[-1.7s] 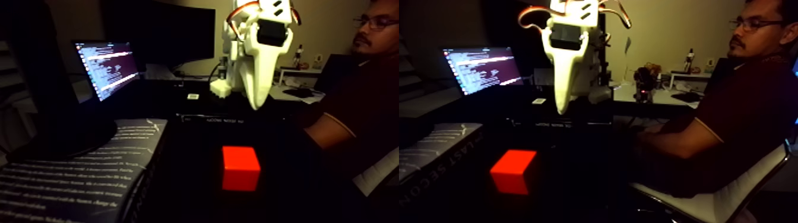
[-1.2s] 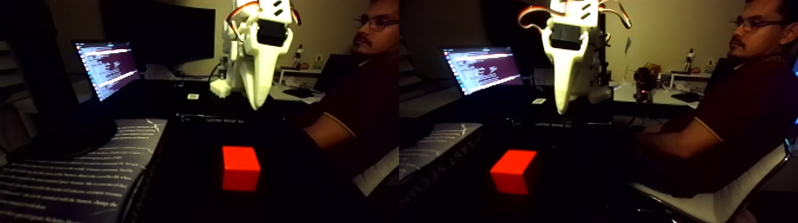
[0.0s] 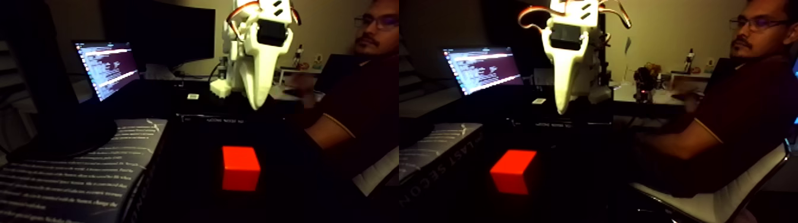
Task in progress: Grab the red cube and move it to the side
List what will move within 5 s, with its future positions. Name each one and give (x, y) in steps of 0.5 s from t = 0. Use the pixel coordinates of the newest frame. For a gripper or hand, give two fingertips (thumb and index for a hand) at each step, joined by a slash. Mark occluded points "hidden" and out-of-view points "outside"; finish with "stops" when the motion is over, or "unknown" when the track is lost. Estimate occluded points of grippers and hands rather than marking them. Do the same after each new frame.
white robot gripper: (254, 106)/(257, 110) (254, 106)/(257, 110) (254, 106)/(257, 110) (255, 106)/(258, 110) (250, 101)/(257, 104) (242, 94)/(256, 97) (234, 87)/(254, 90) (229, 100)/(269, 108) (224, 112)/(284, 127) (218, 125)/(283, 138) (211, 137)/(279, 148)
human hand on the right: (288, 85)/(282, 78) (282, 82)/(276, 77) (276, 78)/(269, 75) (275, 86)/(267, 82) (274, 82)/(266, 78) (273, 76)/(265, 72) (272, 70)/(264, 66) outside outside outside outside

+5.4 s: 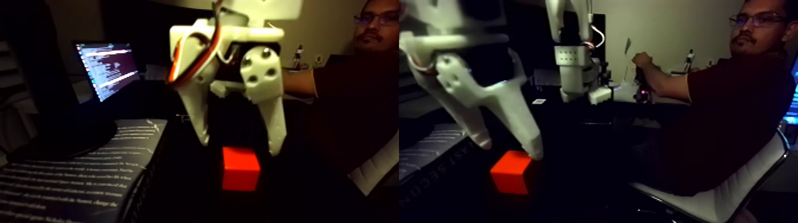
red cube: (241, 168) (241, 168) (241, 168) (241, 168) (241, 168) (238, 168) (229, 168) (231, 155) (243, 93) (176, 66) (130, 78)
white robot gripper: (206, 147)/(276, 156) (208, 150)/(275, 156) (209, 154)/(275, 159) (209, 162)/(275, 171) (209, 170)/(274, 179) (213, 172)/(273, 183) (212, 168)/(252, 177) (212, 154)/(254, 164) (221, 95)/(268, 102) (163, 76)/(196, 81) (126, 87)/(140, 95)

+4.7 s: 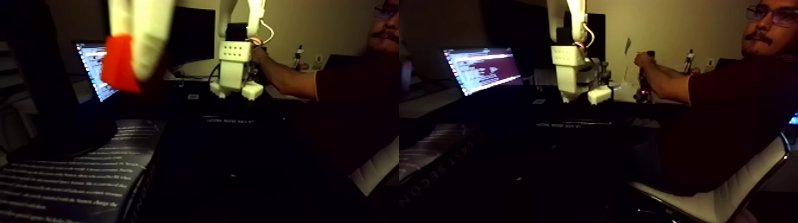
red cube: (127, 64) (132, 88) (122, 117) (111, 141) (105, 145) stops
white robot gripper: (121, 77)/(145, 83) (130, 93)/(137, 103) (119, 122)/(125, 132) (109, 145)/(115, 158) (97, 121)/(101, 136) (129, 83)/(157, 90) (206, 78)/(228, 81) (242, 91)/(248, 94) (247, 102)/(251, 105) (250, 108)/(252, 112) (251, 108)/(254, 112)
human hand on the left: (257, 51)/(251, 49) (257, 52)/(251, 51) (257, 52)/(251, 51) (257, 52)/(251, 51) (258, 53)/(251, 52) (259, 54)/(253, 53) (262, 63)/(255, 61) (264, 74)/(257, 71) (266, 82)/(258, 80) (267, 87)/(259, 85) outside
human hand on the right: outside outside outside outside (266, 54)/(261, 51) (265, 54)/(260, 50) (268, 61)/(262, 57) (271, 71)/(265, 68) (272, 81)/(266, 77) (273, 86)/(267, 82) outside

